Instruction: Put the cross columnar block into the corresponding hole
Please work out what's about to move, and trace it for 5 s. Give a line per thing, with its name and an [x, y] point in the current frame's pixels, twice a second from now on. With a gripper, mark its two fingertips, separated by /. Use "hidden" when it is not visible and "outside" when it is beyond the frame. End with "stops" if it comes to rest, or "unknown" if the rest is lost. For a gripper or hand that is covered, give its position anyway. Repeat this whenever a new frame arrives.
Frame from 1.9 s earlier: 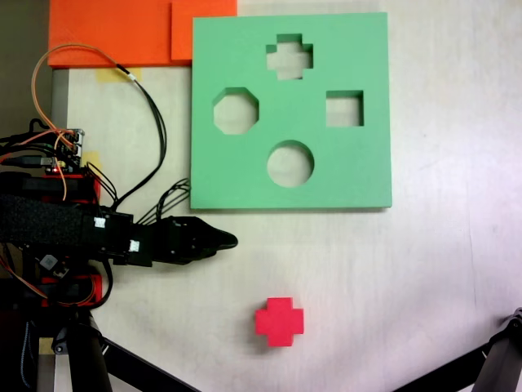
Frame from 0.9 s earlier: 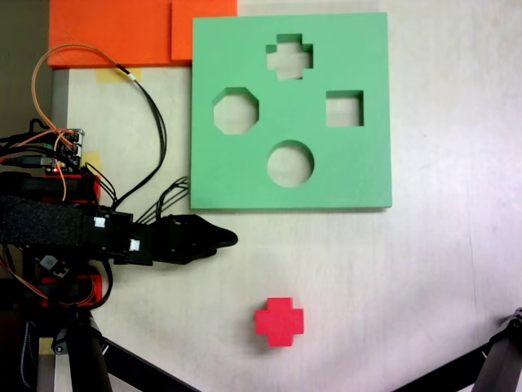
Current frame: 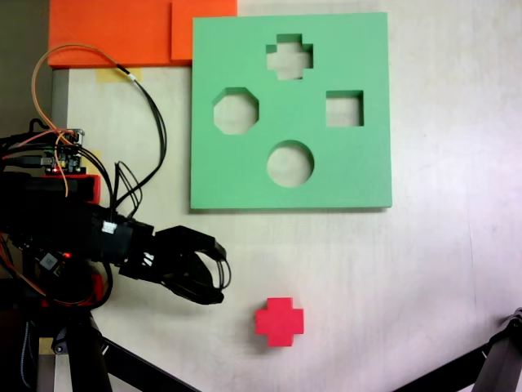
red cross-shaped block: [279, 322] [279, 322] [279, 322] [279, 322] [279, 321] [277, 318] [276, 314] [278, 288] [274, 200] [269, 114] [278, 69]
gripper: [228, 283]/[206, 257] [230, 267]/[203, 240] [280, 324]/[226, 262] [298, 341]/[242, 274] [301, 342]/[245, 277] [290, 332]/[248, 282] [274, 324]/[239, 282] [265, 299]/[227, 259] [284, 206]/[232, 182] [272, 121]/[218, 114] [300, 71]/[249, 66]

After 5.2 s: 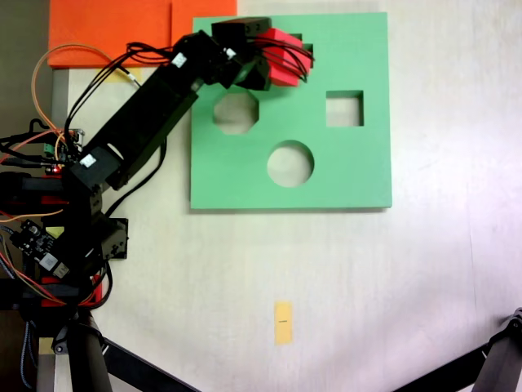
gripper: [299, 68]/[248, 64] [296, 66]/[245, 63] [298, 58]/[248, 57] [298, 57]/[247, 57] [301, 57]/[251, 57] [310, 60]/[260, 57] [318, 61]/[268, 57] [317, 58]/[268, 55] [305, 56]/[255, 56] [302, 59]/[252, 59] [323, 67]/[274, 64]

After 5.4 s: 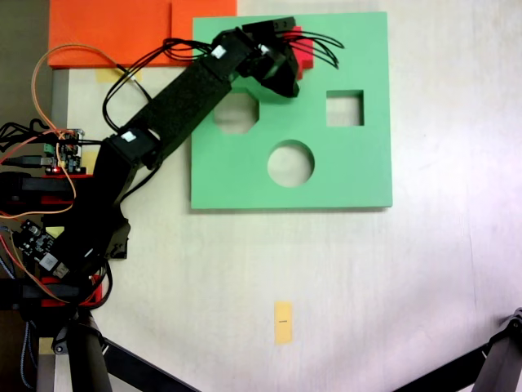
gripper: [337, 68]/[271, 64] [336, 48]/[254, 45] [303, 159]/[234, 156] [280, 225]/[253, 224] [242, 238]/[212, 237] [232, 246]/[198, 242] [230, 246]/[200, 243] [231, 237]/[200, 236] [230, 228]/[199, 230] stops

